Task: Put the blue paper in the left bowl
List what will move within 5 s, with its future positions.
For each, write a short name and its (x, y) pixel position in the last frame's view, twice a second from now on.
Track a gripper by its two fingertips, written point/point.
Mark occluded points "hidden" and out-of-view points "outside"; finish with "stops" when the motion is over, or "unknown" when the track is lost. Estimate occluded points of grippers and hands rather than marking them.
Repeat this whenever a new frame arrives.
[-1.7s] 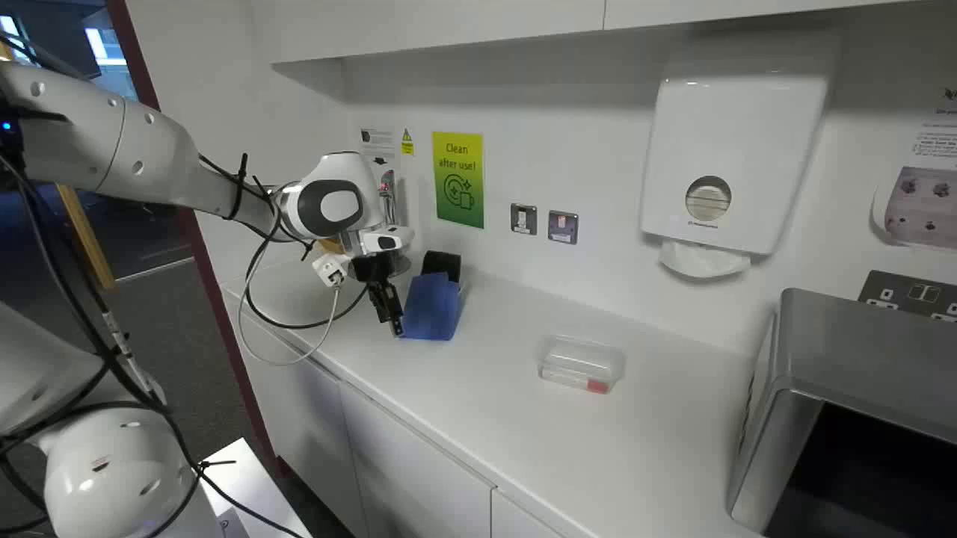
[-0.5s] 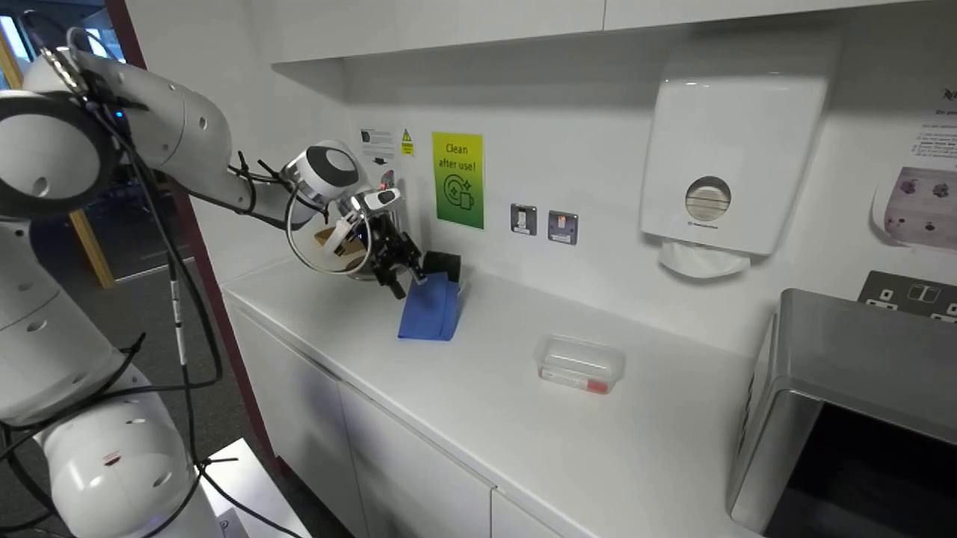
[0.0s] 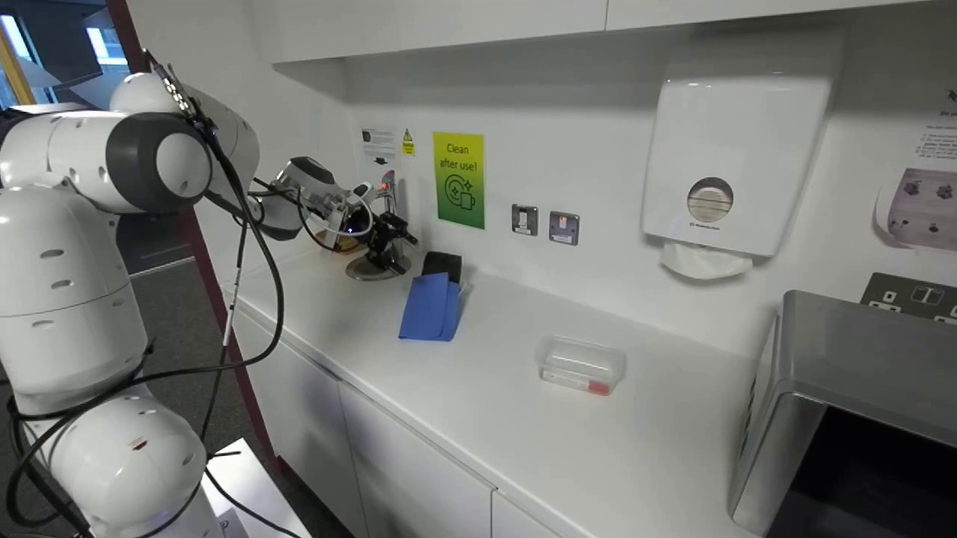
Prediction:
gripper: (418, 247)/(405, 272) (420, 244)/(407, 270) (418, 248)/(405, 273) (410, 260)/(398, 286) (409, 260)/(400, 286) (414, 260)/(406, 286) (403, 256)/(397, 283) (394, 254)/(388, 280) (381, 257)/(376, 282) (372, 272)/(369, 297) (358, 274)/(356, 301)

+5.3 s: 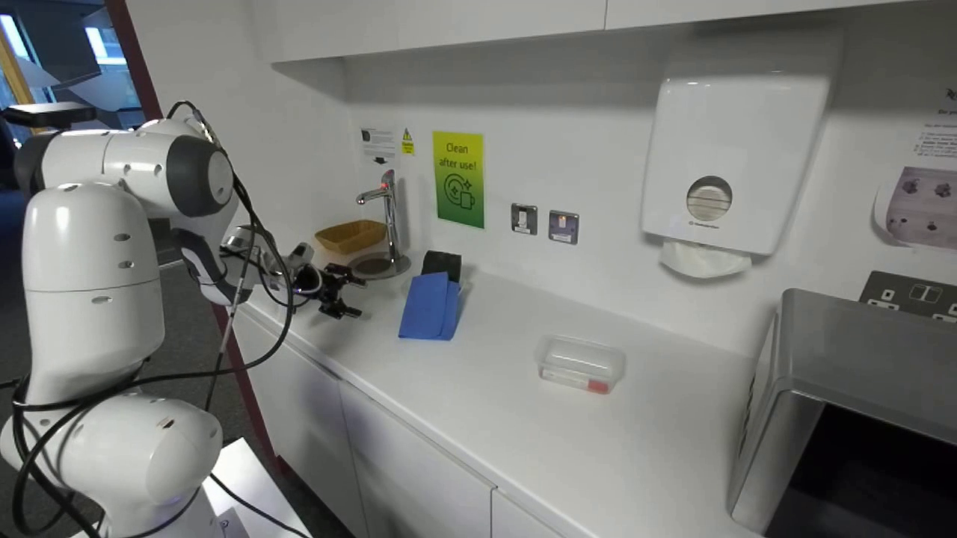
gripper: (367, 286)/(361, 312) (387, 291)/(379, 320) (394, 282)/(388, 312) (400, 269)/(396, 299) (402, 268)/(399, 295) (404, 272)/(402, 298) (406, 269)/(403, 295) (407, 270)/(403, 294) (406, 273)/(402, 296) (406, 277)/(402, 300) (409, 282)/(405, 304)

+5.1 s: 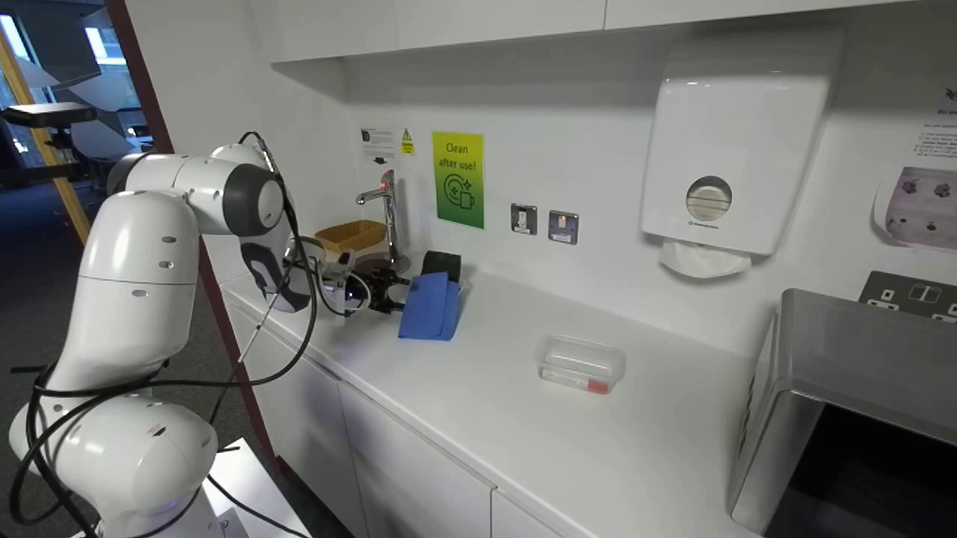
blue paper: (431, 306) (431, 306) (436, 304) (435, 306) (434, 306) (429, 302) (422, 291) (405, 286) (400, 283) (396, 281) (392, 278)
gripper: (411, 285)/(407, 307) (418, 287)/(415, 310) (422, 282)/(421, 300) (424, 288)/(424, 293) (423, 290)/(423, 291) (418, 287)/(418, 288) (408, 276)/(408, 276) (392, 270)/(392, 271) (382, 283)/(382, 284) (383, 271)/(383, 271) (384, 262)/(384, 262)

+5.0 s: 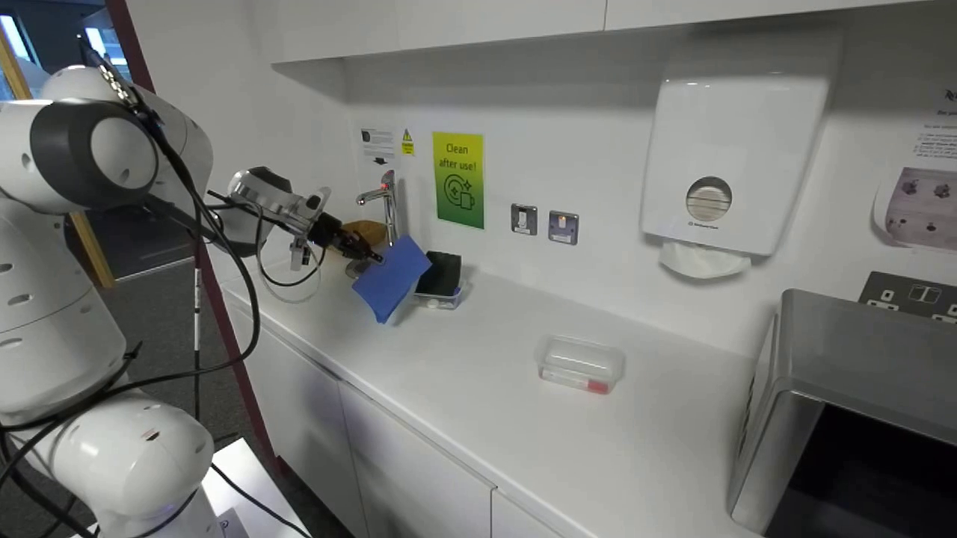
blue paper: (392, 278) (402, 292) (420, 279) (429, 259) (420, 267) (413, 270) (407, 272) (404, 271) (389, 285) (376, 290) (402, 287)
gripper: (384, 262)/(384, 262) (393, 277)/(393, 277) (412, 266)/(412, 266) (422, 244)/(421, 244) (414, 254)/(414, 254) (405, 263)/(405, 262) (405, 255)/(405, 255) (401, 257)/(401, 256) (389, 276)/(389, 276) (377, 271)/(378, 270) (392, 273)/(392, 273)

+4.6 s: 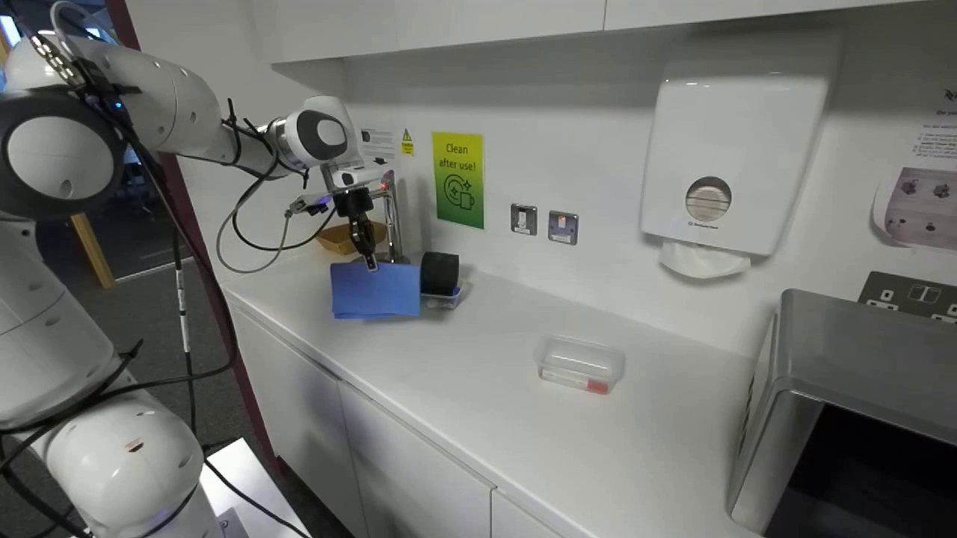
blue paper: (375, 291) (409, 286) (439, 279) (438, 275) (426, 287) (411, 291) (400, 296) (400, 296) (404, 289) (408, 283) (410, 277)
gripper: (376, 270)/(377, 270) (401, 274)/(401, 274) (431, 260)/(431, 260) (435, 258)/(435, 258) (421, 272)/(421, 271) (411, 275)/(411, 274) (401, 282)/(401, 282) (400, 282)/(400, 282) (402, 283)/(402, 283) (408, 269)/(408, 268) (412, 260)/(412, 260)

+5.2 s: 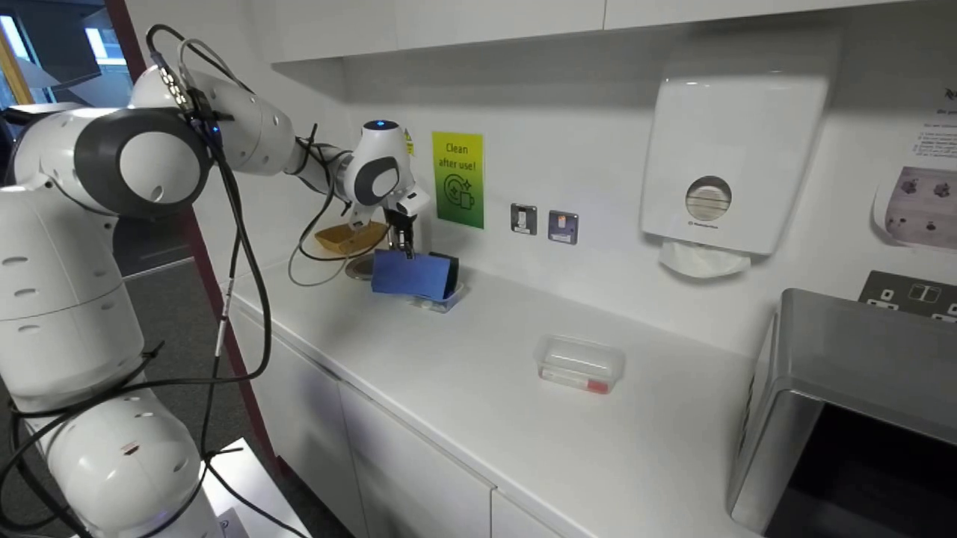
blue paper: (410, 275) (413, 271) (417, 275) (421, 279) (423, 281) (432, 280) (436, 279) (448, 282) (462, 285) stops
clear plastic bowl: (438, 296) (438, 296) (438, 296) (438, 296) (440, 296) (445, 296) (450, 296) (459, 297) (470, 297) stops
dark scouring pad: (438, 275) (438, 275) (439, 274) (440, 273) (441, 273) (447, 273) (451, 273) (461, 274) (473, 275) stops
gripper: (412, 258)/(412, 258) (415, 256)/(415, 255) (420, 264)/(420, 263) (424, 267)/(424, 266) (426, 272)/(427, 271) (434, 270)/(435, 269) (439, 268)/(440, 268) (451, 274)/(451, 273) (462, 274)/(462, 274) (470, 273)/(472, 266) (468, 277)/(475, 258)

